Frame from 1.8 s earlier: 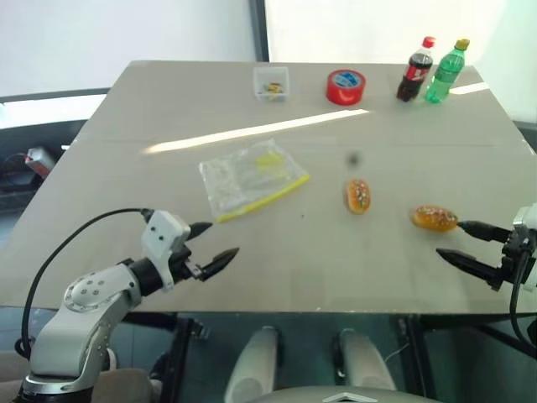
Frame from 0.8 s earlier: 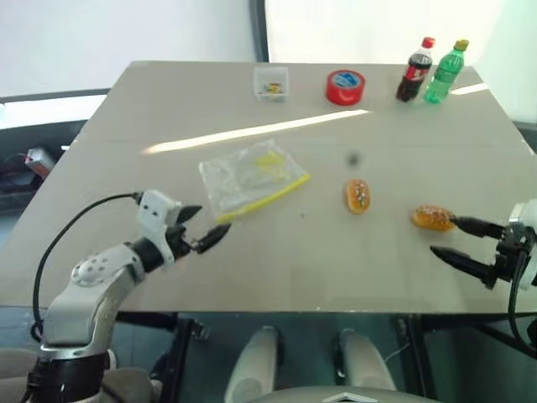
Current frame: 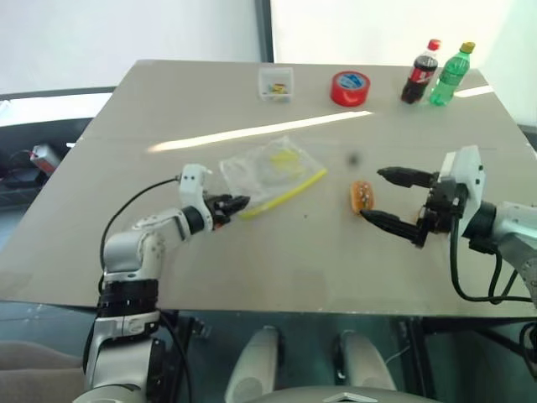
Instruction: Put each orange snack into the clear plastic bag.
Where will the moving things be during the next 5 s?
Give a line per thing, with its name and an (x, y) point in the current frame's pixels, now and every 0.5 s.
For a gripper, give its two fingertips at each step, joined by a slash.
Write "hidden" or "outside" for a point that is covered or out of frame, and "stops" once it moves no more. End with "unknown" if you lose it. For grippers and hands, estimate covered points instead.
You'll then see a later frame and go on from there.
clear plastic bag with yellow zipper: (272, 177) (274, 181) (272, 187) (269, 182) (267, 171) (266, 164) (265, 156) (266, 156) (268, 157) (269, 157) (272, 154)
orange bread snack with sprinkles: (362, 197) (359, 196) (357, 196) (357, 196) (357, 196) (353, 195) stops
left gripper: (234, 197)/(250, 198) (244, 199)/(251, 200) (252, 199)/(255, 201) (243, 195)/(249, 196) (227, 179)/(245, 183) (238, 171)/(258, 183) (249, 163)/(272, 183) (251, 165)/(268, 180) (254, 168)/(264, 177) (257, 170)/(260, 174) (255, 167)/(259, 170)
right gripper: (377, 171)/(359, 212) (342, 177)/(329, 215) (314, 172)/(307, 206) (311, 169)/(307, 187) (309, 162)/(307, 167) (300, 156)/(298, 160) (291, 149)/(289, 154) (295, 148)/(292, 157) (301, 145)/(295, 161) (306, 143)/(299, 165) (308, 137)/(297, 158)

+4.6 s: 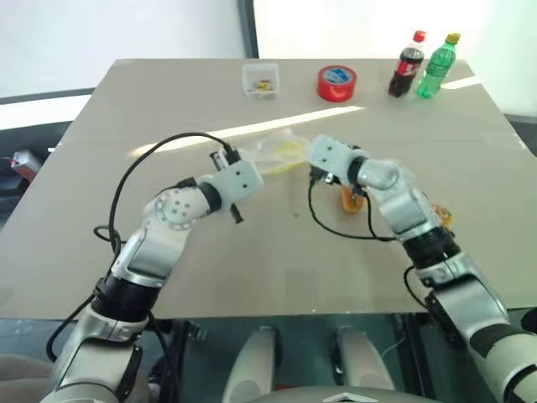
clear plastic bag with yellow zipper: (269, 157) (272, 154) (273, 153) (275, 155) (281, 157) (287, 155) (291, 153) (294, 153) (298, 152) (300, 159) (301, 164)
orange bread snack with sprinkles: (352, 196) (349, 194) (349, 194) (349, 194) (349, 194) (349, 194) (346, 191) (340, 185) (333, 179) (328, 176) (329, 175)
left gripper: (256, 170)/(259, 173) (255, 166)/(259, 169) (257, 165)/(261, 169) (261, 166)/(265, 169) (264, 168)/(269, 171) (267, 168)/(271, 172) (269, 168)/(273, 171) (271, 168)/(275, 172) (274, 169)/(278, 172) (282, 175)/(285, 178) (289, 180)/(293, 184)
right gripper: (314, 143)/(308, 167) (307, 136)/(295, 156) (299, 135)/(286, 155) (294, 145)/(286, 159) (295, 143)/(291, 170) (334, 161)/(315, 187) (356, 180)/(331, 197) (349, 177)/(331, 193) (342, 175)/(331, 188) stops

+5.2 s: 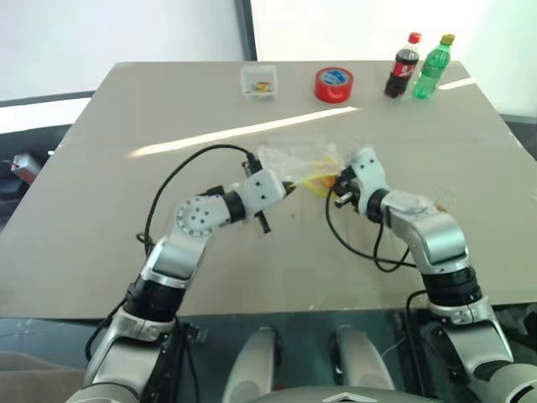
clear plastic bag with yellow zipper: (302, 166) (312, 166) (313, 165) (317, 166) (317, 166) (314, 165) (308, 163) (301, 162) (305, 164) stops
orange bread snack with sprinkles: (331, 175) (333, 172) (331, 175) (334, 177) (333, 178) (330, 178) (324, 173) (318, 171) (316, 177) (316, 181) (312, 180)
orange bread snack with sprinkles: (426, 213) hidden hidden (433, 218) (433, 217) (375, 189) (330, 170) (308, 160) (301, 160) (302, 168) (300, 175)
left gripper: (293, 182)/(296, 186) (299, 179)/(302, 183) (293, 171)/(296, 175) (293, 170)/(296, 174) (290, 170)/(294, 174) (293, 171)/(296, 175) (297, 173)/(300, 175) (304, 174)/(307, 178) (316, 176)/(319, 180) (308, 173)/(311, 175) (301, 168)/(304, 171)
right gripper: (342, 171)/(332, 184) (341, 160)/(321, 170) (358, 192)/(345, 218) (448, 195)/(433, 218) (438, 206)/(427, 222) (382, 180)/(372, 194) (340, 163)/(332, 175) (320, 154)/(312, 168) (316, 147)/(307, 168) (330, 147)/(318, 176) (346, 155)/(335, 186)

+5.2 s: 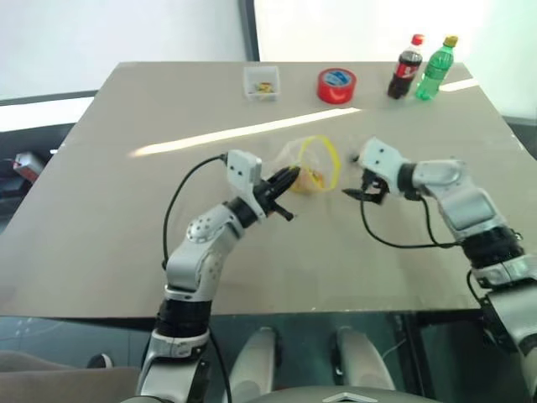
clear plastic bag with yellow zipper: (309, 165) (305, 167) (319, 166) (349, 161) (351, 168) (352, 174) (350, 174) (349, 174) (349, 174) (352, 172) (355, 170)
orange bread snack with sprinkles: (310, 180) (311, 180) (319, 176) (342, 177) (340, 182) stops
orange bread snack with sprinkles: (299, 178) (298, 181) (320, 173) (366, 161) (366, 170) (366, 176) (362, 177) (362, 176) (362, 176) (365, 175) (368, 174)
left gripper: (298, 166)/(300, 169) (297, 170)/(300, 173) (300, 166)/(302, 169) (311, 148)/(314, 152) (318, 155)/(320, 159) (323, 161)/(325, 165) stops
right gripper: (352, 159)/(341, 191) (332, 154)/(331, 178) (351, 150)/(349, 156) (384, 124)/(382, 132) (351, 137)/(351, 156) (325, 149)/(326, 176) (324, 156)/(325, 176) (324, 160)/(324, 172) (323, 163)/(323, 167) (367, 149)/(367, 154) (403, 137)/(403, 141)

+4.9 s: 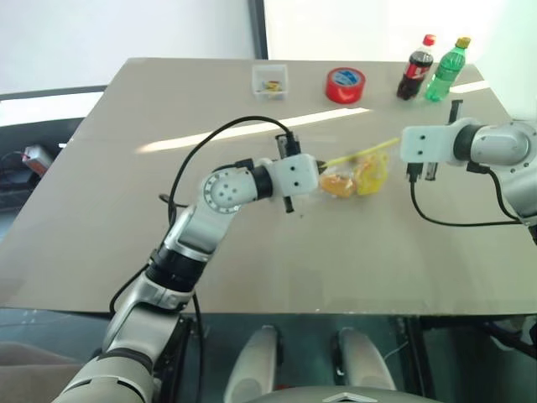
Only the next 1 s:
clear plastic bag with yellow zipper: (355, 171) (343, 179) (331, 188)
orange bread snack with sprinkles: (336, 185) (329, 180) (322, 175)
orange bread snack with sprinkles: (368, 175) (359, 177) (350, 181)
left gripper: (326, 162)/(326, 167) (310, 177)/(317, 191) (294, 191)/(307, 215)
right gripper: (402, 139)/(402, 143) (401, 176)/(397, 192) (400, 216)/(392, 243)

